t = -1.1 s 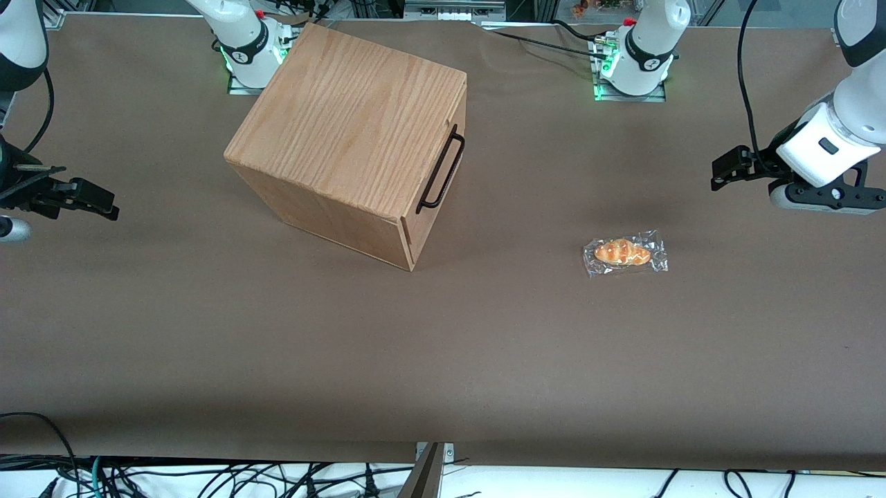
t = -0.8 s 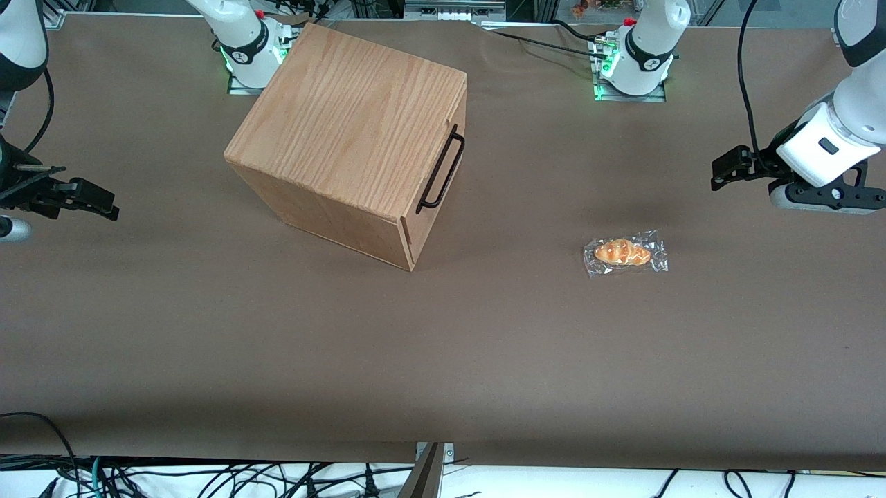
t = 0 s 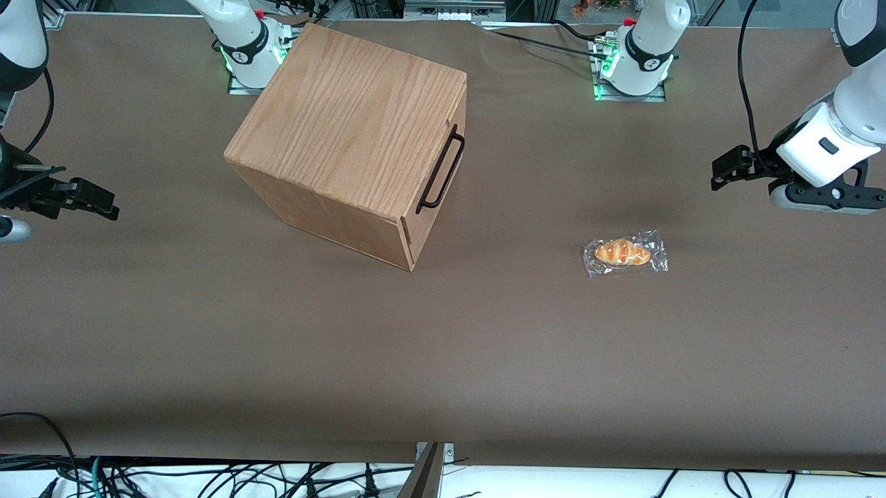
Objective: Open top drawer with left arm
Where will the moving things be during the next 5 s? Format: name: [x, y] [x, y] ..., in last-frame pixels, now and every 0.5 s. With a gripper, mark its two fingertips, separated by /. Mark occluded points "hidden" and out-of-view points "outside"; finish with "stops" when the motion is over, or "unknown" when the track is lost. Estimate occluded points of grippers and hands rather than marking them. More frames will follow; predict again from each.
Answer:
wooden top drawer with black handle: [371, 138] [371, 138] [371, 138] [371, 138] [371, 138] [371, 138] [371, 138] [371, 138] [375, 140] [395, 147] [415, 154]
gripper: [715, 185]/[768, 189] [709, 177]/[762, 182] [681, 173]/[732, 181] [560, 173]/[602, 192] [464, 174]/[503, 197] [446, 175]/[482, 198] [440, 172]/[475, 195] [442, 175]/[477, 198] [445, 176]/[480, 197] [462, 185]/[498, 205] [488, 193]/[525, 211]

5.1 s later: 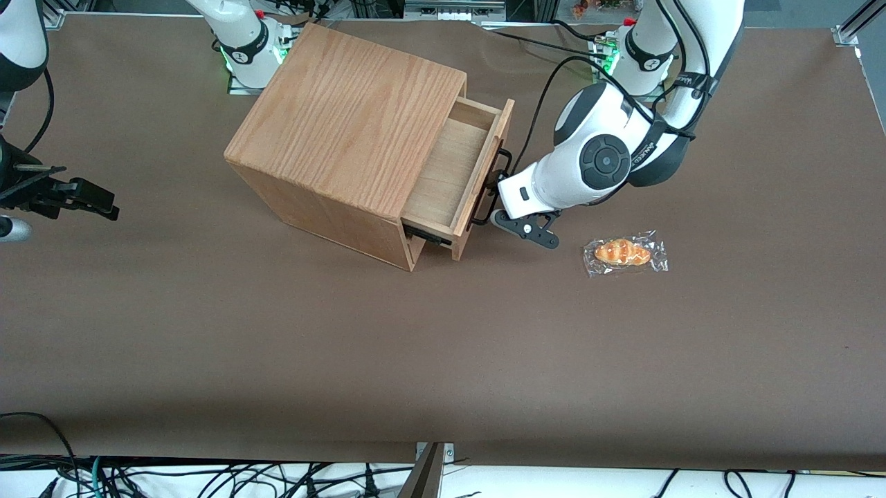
wooden top drawer with black handle: [419, 155] [434, 160] [452, 166] [453, 166] [457, 167] [461, 169] stops
gripper: [490, 193]/[527, 211] [505, 197]/[542, 214] [524, 203]/[563, 218] [525, 203]/[564, 219] [528, 204]/[566, 219] [534, 206]/[572, 221] [535, 206]/[574, 222] [535, 206]/[574, 221] [536, 205]/[574, 221] [539, 197]/[579, 214] [552, 182]/[593, 200]

